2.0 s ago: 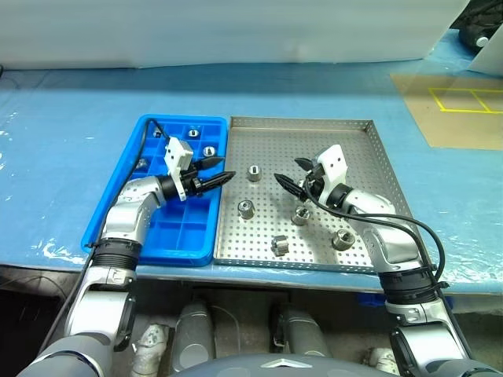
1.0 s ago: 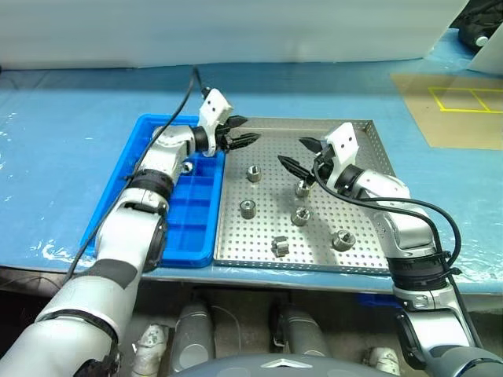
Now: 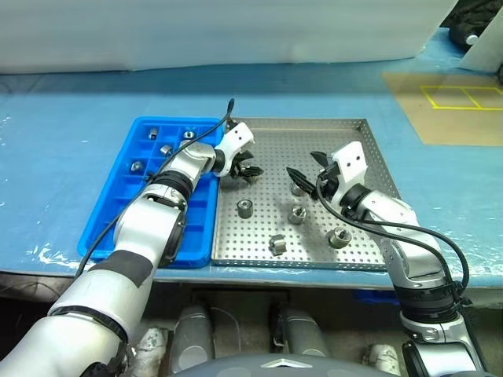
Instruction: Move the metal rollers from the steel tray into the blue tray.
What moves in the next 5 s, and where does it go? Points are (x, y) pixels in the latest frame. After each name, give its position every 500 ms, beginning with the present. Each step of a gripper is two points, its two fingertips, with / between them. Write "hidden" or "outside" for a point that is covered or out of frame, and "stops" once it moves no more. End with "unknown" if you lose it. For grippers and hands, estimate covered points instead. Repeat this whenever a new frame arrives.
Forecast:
metal roller: (250, 174) (244, 173) (242, 174) (235, 168) (215, 158) (187, 161) (145, 174) (142, 186) (146, 197) hidden hidden
metal roller: (244, 208) (241, 209) (238, 210) (241, 211) (245, 211) (251, 210) (263, 210) (263, 208) (262, 207) (264, 207) (254, 207)
metal roller: (298, 188) (294, 187) (292, 187) (295, 188) (300, 189) (305, 191) hidden hidden hidden (319, 193) (309, 190)
metal roller: (296, 214) (293, 214) (291, 214) (293, 216) (298, 217) (305, 219) (316, 224) (315, 222) (314, 220) (317, 219) (306, 216)
metal roller: (277, 244) (274, 244) (272, 245) (274, 246) (278, 248) (284, 249) (293, 252) (293, 250) (292, 247) (294, 247) (285, 245)
left gripper: (254, 156)/(263, 171) (251, 165)/(259, 178) (250, 170)/(256, 180) (244, 164)/(249, 175) (223, 150)/(227, 164) (194, 151)/(199, 165) (151, 163)/(159, 176) (146, 177)/(155, 187) (136, 177)/(153, 191) (177, 153)/(191, 172) (220, 169)/(226, 190)
right gripper: (310, 152)/(286, 167) (313, 152)/(288, 166) (314, 151)/(288, 165) (303, 145)/(279, 161) (276, 133)/(257, 155) (236, 131)/(223, 159) (193, 143)/(188, 174) (203, 145)/(195, 174) (208, 141)/(201, 170) (221, 136)/(211, 164) (263, 136)/(248, 160)

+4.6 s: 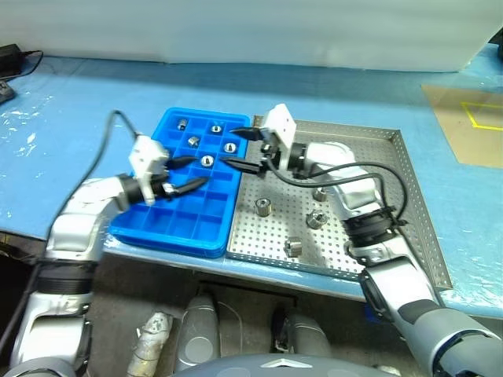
metal roller: hidden hidden hidden hidden hidden hidden hidden hidden (130, 203) (143, 193) (148, 194)
metal roller: (263, 207) (251, 207) (241, 207) (241, 208) (238, 209) (238, 208) (240, 197) (223, 182) (203, 172) (173, 176) (167, 165)
metal roller: (320, 193) (307, 189) (296, 186) (296, 186) (292, 187) (290, 187) (292, 187) hidden hidden (319, 195) (321, 196)
metal roller: (316, 219) (304, 216) (295, 213) (293, 213) (289, 214) (287, 215) (291, 215) (296, 217) (302, 218) (315, 222) (317, 222)
metal roller: (354, 248) (344, 241) (336, 235) (335, 235) (332, 234) (331, 234) (334, 236) (339, 239) (345, 243) (354, 250) (356, 251)
metal roller: (293, 247) (283, 244) (275, 243) (275, 243) (272, 244) (271, 244) (274, 245) (277, 246) (283, 247) (292, 249) (294, 250)
left gripper: (197, 158)/(209, 179) (226, 172)/(230, 193) (250, 185)/(247, 205) (251, 196)/(244, 213) (249, 202)/(241, 217) (249, 203)/(243, 216) (250, 190)/(247, 204) (232, 172)/(231, 187) (209, 159)/(211, 175) (177, 163)/(183, 177) (171, 154)/(177, 165)
right gripper: (229, 130)/(219, 159) (271, 137)/(255, 160) (304, 146)/(282, 165) (297, 163)/(277, 184) (295, 174)/(277, 195) (293, 178)/(276, 200) (288, 171)/(270, 194) (269, 168)/(255, 194) (249, 166)/(240, 194) (228, 167)/(226, 197) (230, 168)/(227, 198)

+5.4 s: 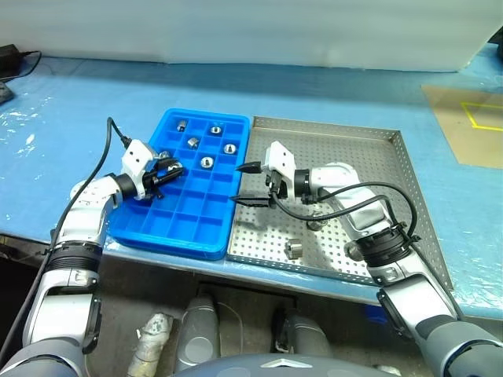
metal roller: (147, 194) (147, 194) (150, 192) (139, 197) (126, 206) (117, 213) (115, 215) (112, 218) (110, 219) hidden hidden
metal roller: (174, 168) (176, 177) (178, 176) (169, 180) (156, 186) (146, 191) (144, 193) (141, 195) (141, 195) (145, 192) (170, 180)
metal roller: hidden hidden hidden hidden hidden (294, 186) (292, 184) (291, 182) (267, 151) (212, 86) (156, 175)
metal roller: (316, 221) (315, 220) (317, 220) (309, 217) (299, 215) (293, 213) (291, 212) (289, 212) (289, 213) (293, 215) (313, 219)
metal roller: (355, 251) (354, 249) (357, 249) (351, 243) (341, 238) (334, 234) (333, 233) (331, 231) (332, 232) (336, 236) (351, 246)
metal roller: (293, 249) (292, 247) (295, 247) (288, 245) (280, 244) (274, 243) (272, 243) (271, 243) (271, 244) (274, 247) (291, 248)
left gripper: (178, 160)/(184, 170) (169, 144)/(180, 157) (196, 106)/(209, 120) (245, 104)/(252, 121) (278, 139)/(284, 156) (298, 164)/(304, 180) (294, 168)/(301, 182) (291, 173)/(297, 184) (267, 147)/(272, 158) (214, 86)/(218, 97) (157, 174)/(160, 186)
right gripper: (234, 169)/(229, 198) (235, 168)/(229, 197) (248, 163)/(239, 191) (276, 160)/(263, 186) (307, 166)/(287, 188) (327, 171)/(303, 190) (328, 173)/(304, 192) (330, 174)/(306, 193) (312, 166)/(291, 187) (270, 146)/(255, 173) (223, 159)/(217, 189)

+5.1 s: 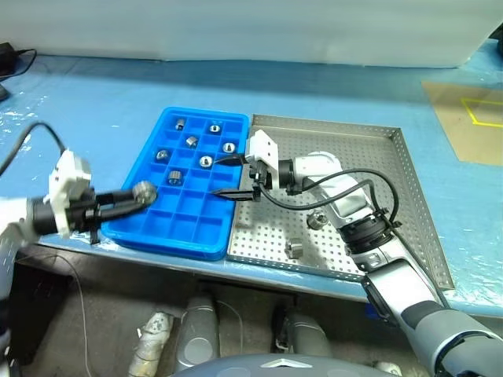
metal roller: (175, 177) (182, 176) (176, 178) (170, 180) (163, 183) (162, 184) (162, 184) (163, 183) (168, 180) (167, 180) hidden
metal roller: (145, 192) (143, 221) (160, 221) (152, 227) (147, 233) (146, 233) (145, 233) (146, 232) (150, 230) stops
metal roller: (317, 220) (321, 222) (317, 221) (311, 219) (306, 217) (308, 214) (295, 205) (238, 176) (216, 181) (213, 184) (212, 184)
metal roller: (354, 248) hidden (354, 249) (352, 246) (349, 243) (347, 242) (345, 241) (342, 241) hidden hidden (351, 245)
metal roller: (294, 248) (298, 250) (293, 249) (289, 247) stops
left gripper: (146, 192)/(149, 203) (144, 221)/(148, 231) (152, 214)/(158, 227) (194, 202)/(201, 217) (237, 192)/(244, 209) (236, 195)/(241, 212) (224, 192)/(231, 208) (185, 169)/(193, 185) (169, 169)/(179, 183) (184, 170)/(192, 185) (216, 177)/(221, 193)
right gripper: (214, 162)/(209, 192) (209, 167)/(207, 198) (222, 164)/(217, 194) (256, 174)/(248, 201) (291, 187)/(280, 210) (295, 199)/(285, 219) (282, 197)/(276, 211) (227, 167)/(221, 184) (212, 167)/(201, 185) (237, 163)/(218, 184) (302, 186)/(292, 212)

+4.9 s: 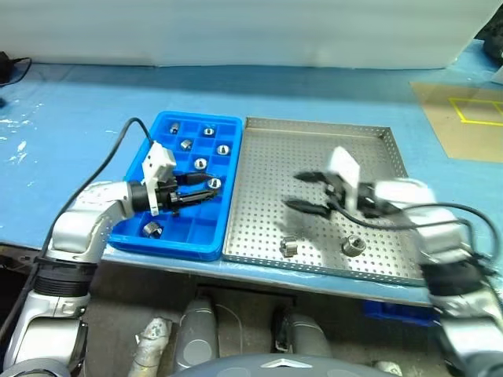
metal roller: hidden hidden hidden hidden (143, 197) (152, 193) hidden hidden hidden hidden hidden
metal roller: hidden (159, 183) (163, 182) (167, 181) (172, 180) (181, 177) hidden hidden hidden hidden hidden
metal roller: (152, 230) (142, 236) (146, 234) (150, 231) (154, 229) (163, 225) (160, 227) (151, 230) (144, 234) stops
metal roller: (214, 184) (204, 186) (207, 186) (212, 185) (216, 185) (224, 183) (221, 183) (213, 184) (206, 185) stops
metal roller: (353, 246) (343, 241) (313, 228) (274, 210) (235, 192) (217, 214) (207, 223) (201, 229) (195, 232) stops
left gripper: (214, 176)/(219, 192) (226, 183)/(231, 198) (212, 188)/(217, 205) (194, 196)/(199, 214) (177, 203)/(182, 223) (169, 202)/(177, 221) (183, 198)/(190, 216) (204, 192)/(209, 210) (214, 189)/(216, 206) (211, 194)/(213, 210) (208, 192)/(211, 209)
right gripper: (293, 176)/(283, 202) (336, 227)/(328, 251) (308, 214)/(300, 237) (268, 199)/(263, 220) (227, 185)/(226, 203) (209, 206)/(211, 227) (227, 209)/(225, 232) (267, 206)/(264, 232) (282, 220)/(280, 247) (278, 226)/(275, 252) (279, 231)/(275, 251)

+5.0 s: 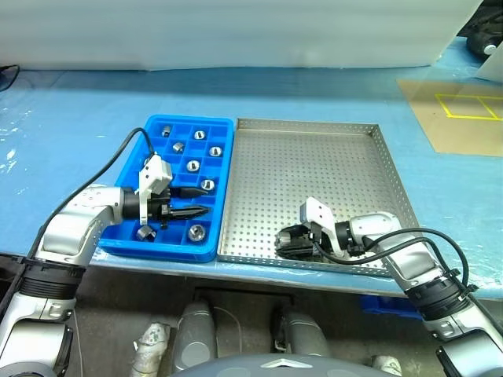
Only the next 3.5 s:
metal roller: hidden (161, 185) (168, 181) (175, 177) (175, 177) (176, 177) (175, 177) hidden
metal roller: (146, 233) (145, 234) (150, 231) (157, 226) (156, 226) (157, 226) (155, 227) (148, 231)
metal roller: (207, 185) (206, 185) hidden hidden hidden hidden (218, 182) (210, 184)
metal roller: (196, 232) (195, 233) (201, 231) (206, 229) (205, 229) (206, 228) (205, 229) (198, 231)
metal roller: (284, 240) (245, 193) (213, 193) (184, 192) (182, 198) (188, 203) (186, 206) (178, 209)
left gripper: (208, 192)/(211, 209) (189, 175)/(193, 192) (160, 174)/(169, 191) (135, 178)/(147, 193) (139, 178)/(150, 194) (159, 177)/(168, 193) (197, 174)/(204, 190) (211, 176)/(218, 189)
right gripper: (279, 231)/(275, 251) (240, 186)/(236, 207) (208, 185)/(205, 206) (180, 185)/(178, 205) (179, 186)/(176, 207) (201, 172)/(195, 197) (263, 161)/(254, 184) (289, 164)/(275, 182)

